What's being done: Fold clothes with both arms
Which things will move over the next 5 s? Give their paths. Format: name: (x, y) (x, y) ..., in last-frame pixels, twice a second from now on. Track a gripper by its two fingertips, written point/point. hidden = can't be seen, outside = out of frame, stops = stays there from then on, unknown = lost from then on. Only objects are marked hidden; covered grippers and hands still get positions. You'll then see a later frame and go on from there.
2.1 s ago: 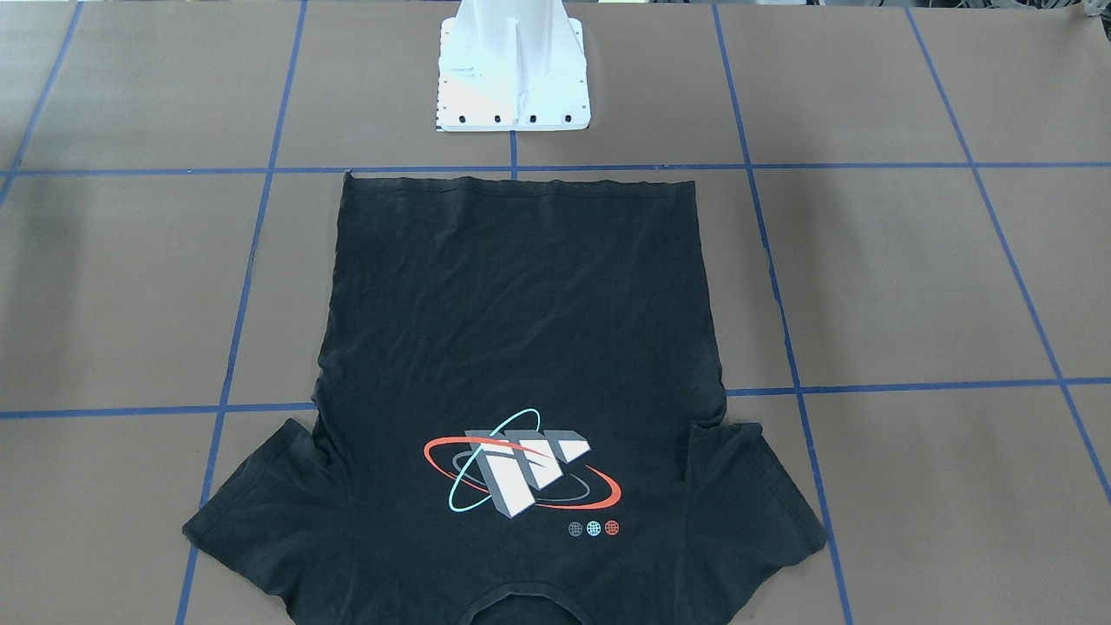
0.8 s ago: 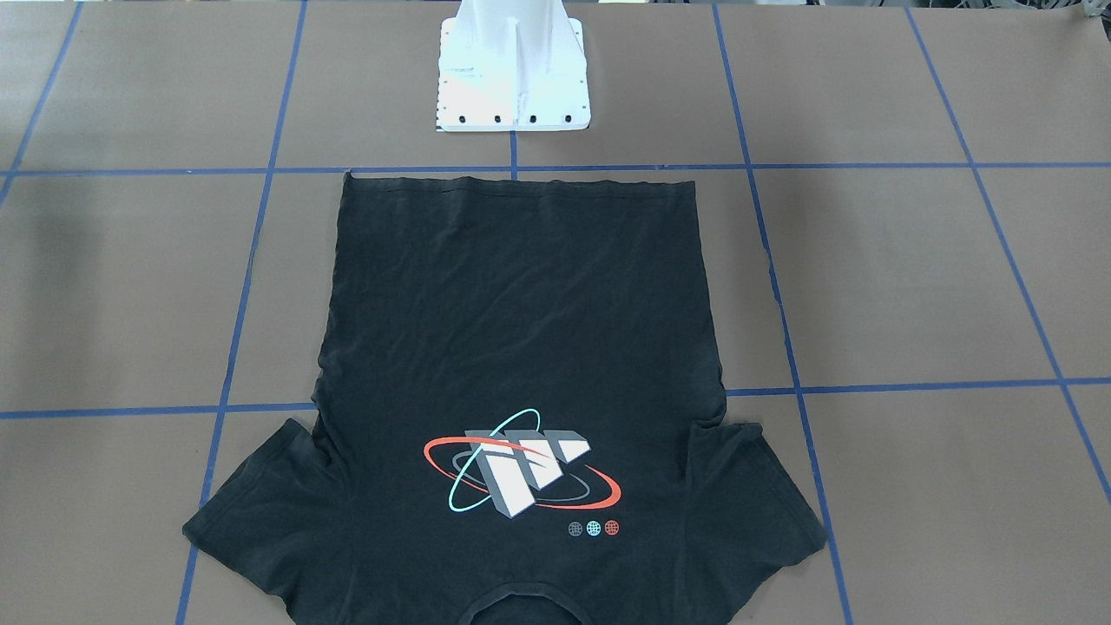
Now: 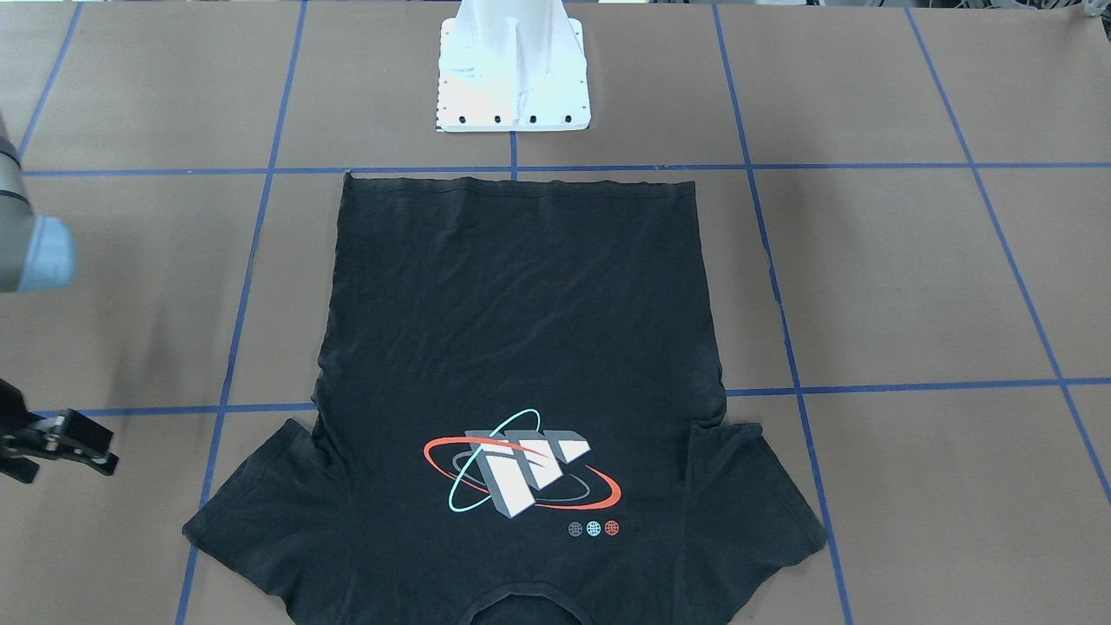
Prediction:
robot's left gripper: outside outside outside outside outside outside outside outside outside/(1084, 270) (1065, 388)/(996, 363) (959, 444)/(892, 421)
robot's right gripper: (112, 469)/(38, 476) (191, 531)/(117, 541) (219, 552)/(151, 557) (217, 549)/(159, 552) (205, 544)/(165, 544) (202, 540)/(201, 540) (315, 488)/(315, 488) (391, 501)/(391, 501) (426, 507)/(424, 507) (469, 487)/(422, 484) (437, 398)/(371, 397)

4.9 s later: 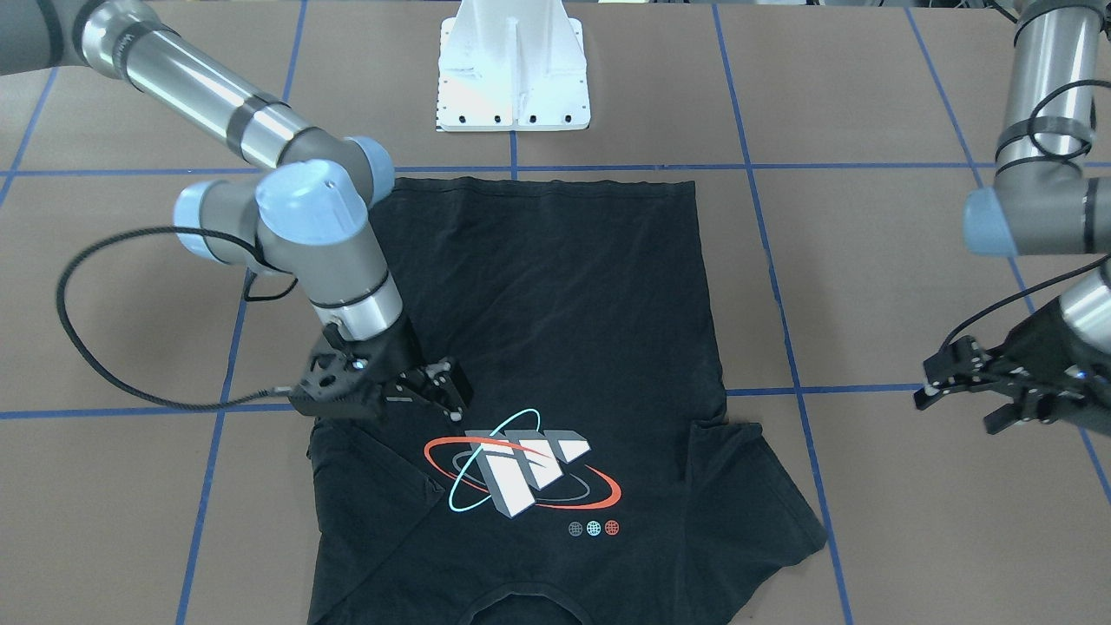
robot's left gripper: (985, 428)/(919, 405) (918, 488)/(855, 468) (879, 525)/(832, 520) (856, 534)/(824, 532) (846, 536)/(820, 534) (836, 535)/(812, 533) (831, 536)/(810, 535) (825, 537)/(817, 537) (809, 536)/(809, 536) (754, 503)/(754, 503) (696, 516)/(695, 516)
robot's right gripper: (454, 431)/(387, 428) (395, 316)/(328, 319) (374, 302)/(307, 304) (366, 318)/(299, 318) (362, 320)/(295, 320) (360, 321)/(294, 320) (361, 321)/(294, 320) (360, 322)/(293, 321) stops

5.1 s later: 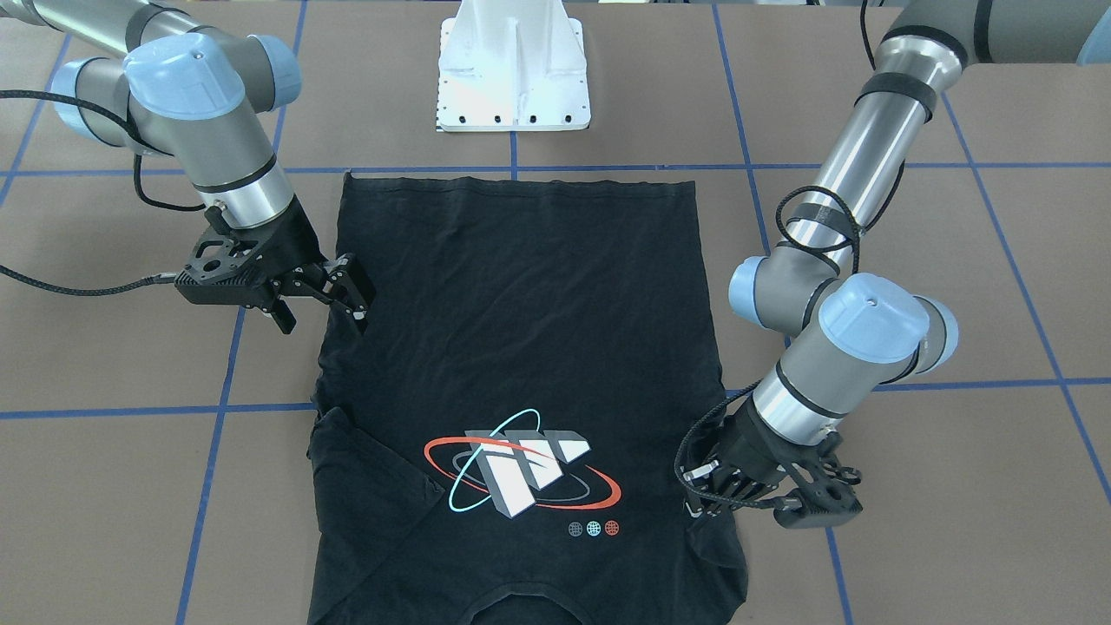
robot's left gripper: (687, 525)/(687, 525) (652, 522)/(650, 522) (652, 480)/(611, 477) (681, 390)/(627, 376) (710, 358)/(659, 341) (723, 358)/(672, 341) (726, 359)/(675, 342) (728, 358)/(677, 342) (732, 359)/(682, 343) (742, 362)/(692, 348) (740, 361)/(691, 348)
robot's right gripper: (361, 333)/(295, 331) (360, 339)/(294, 336) (366, 337)/(301, 334) (386, 295)/(332, 281) (374, 220)/(334, 201) (384, 190)/(351, 171) (368, 189)/(339, 170) (365, 187)/(340, 170) (365, 183)/(342, 169) (359, 181)/(348, 174) (353, 176)/(353, 176)

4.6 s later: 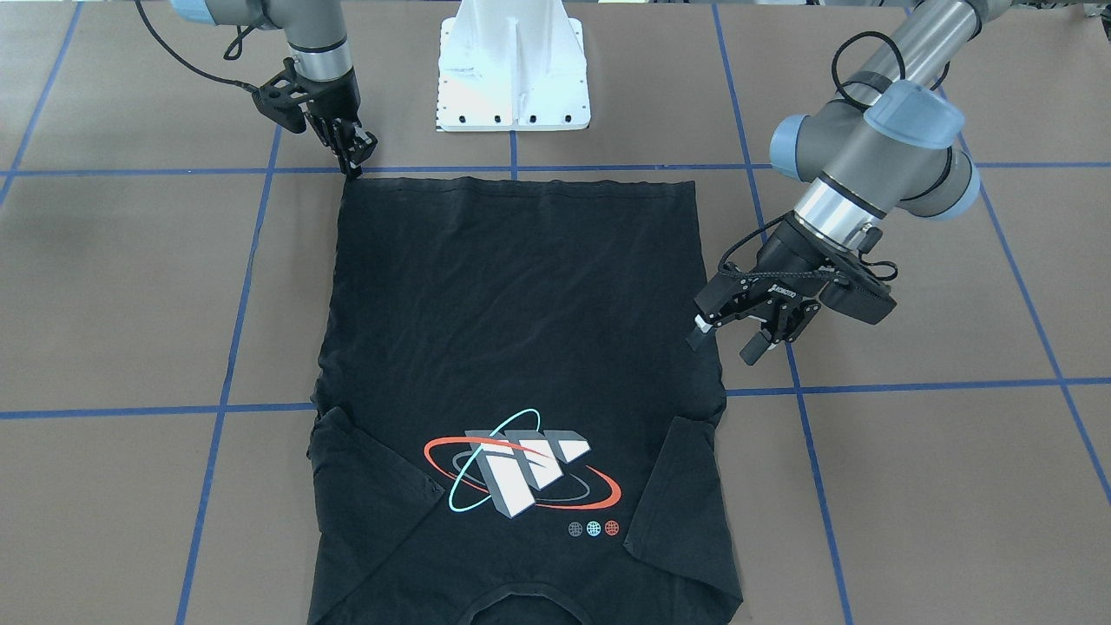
black printed T-shirt: (523, 411) (520, 409) (513, 404) (499, 394) (497, 393) (494, 393) (493, 392) (493, 392) (493, 392) (493, 391) (495, 376)
robot's left gripper: (742, 362)/(692, 349) (739, 360)/(689, 347) (732, 315)/(688, 305) (720, 225)/(680, 226) (694, 183)/(656, 194) (683, 169)/(657, 180) (680, 166)/(656, 176) (676, 165)/(655, 174) (675, 165)/(655, 173) (670, 168)/(659, 172) (662, 162)/(662, 163)
robot's right gripper: (357, 180)/(349, 175) (352, 174)/(352, 174) (336, 157)/(336, 157) (325, 137)/(325, 137) stops

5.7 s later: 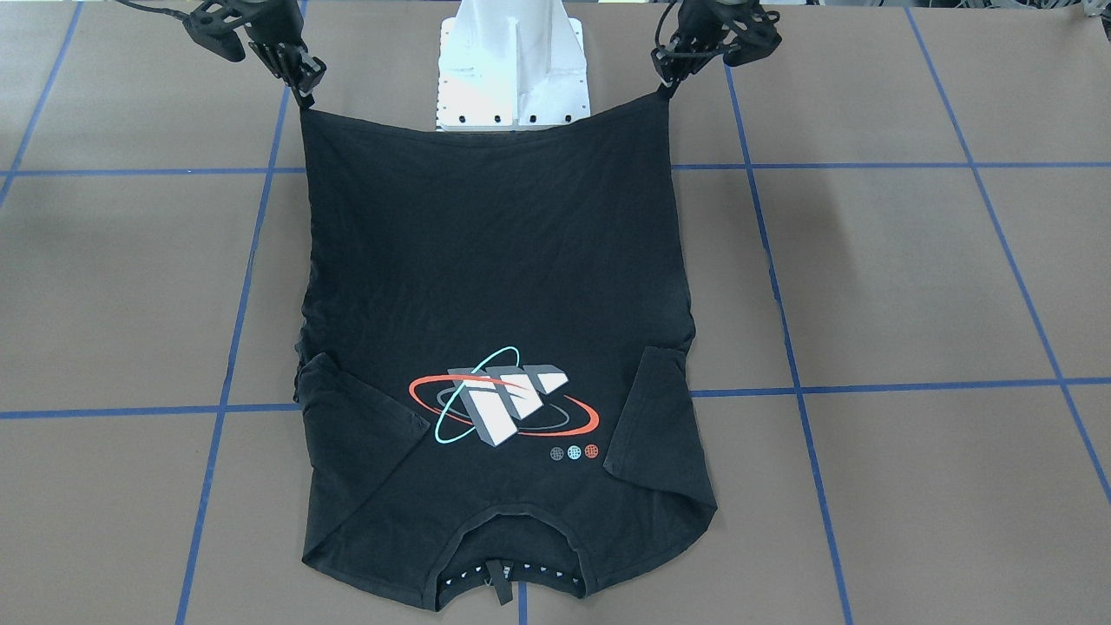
black printed T-shirt: (498, 356) (503, 345) (506, 348) (506, 373) (507, 408) (510, 422) (513, 427) (515, 432) stops
robot's left gripper: (662, 99)/(662, 99) (655, 69)/(655, 69) (673, 100)/(672, 100) (711, 192)/(711, 192) (735, 289)/(734, 289) (749, 357)/(748, 357) (767, 430)/(766, 430) (780, 453)/(779, 453) (779, 473)/(779, 473) (780, 483)/(780, 483) (790, 487)/(783, 492)
robot's right gripper: (309, 109)/(309, 109) (310, 89)/(310, 89) (286, 120)/(286, 120) (269, 212)/(269, 212) (240, 307)/(240, 307) (255, 388)/(255, 388) (276, 455)/(276, 455) (286, 495)/(286, 495) (284, 504)/(284, 504) (283, 507)/(283, 507) (295, 513)/(294, 512)

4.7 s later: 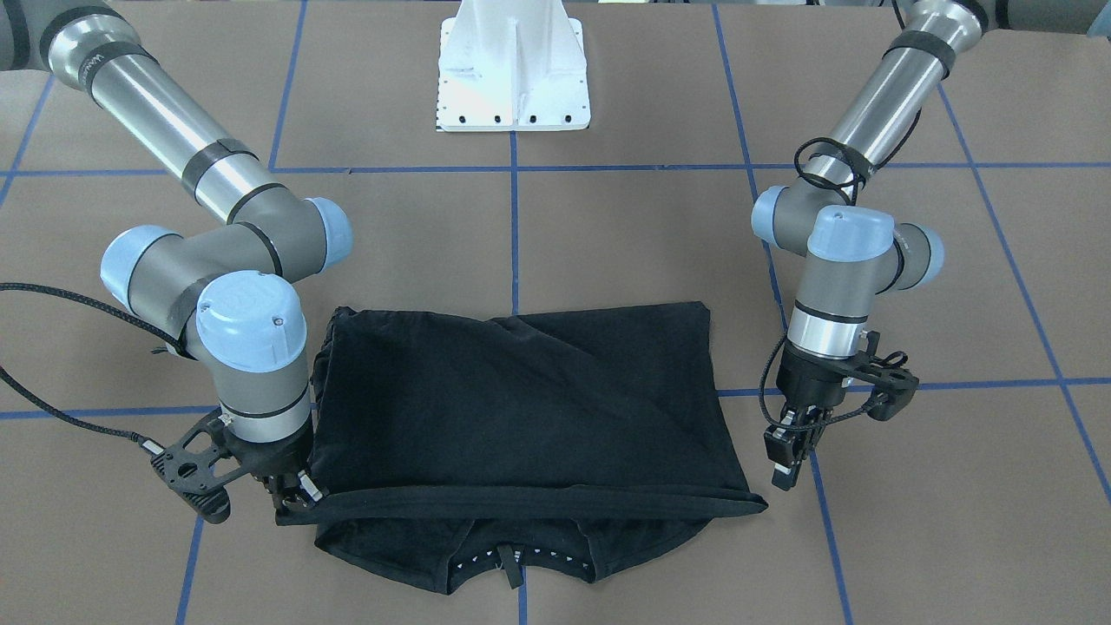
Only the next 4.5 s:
robot's right gripper: (286, 507)/(286, 507) (312, 525)/(297, 513) (328, 489)/(299, 464) (327, 381)/(302, 361) (356, 342)/(334, 323) (363, 328)/(340, 309) (357, 314)/(335, 296) (356, 308)/(345, 299) (353, 300)/(353, 300) (341, 295)/(341, 295)

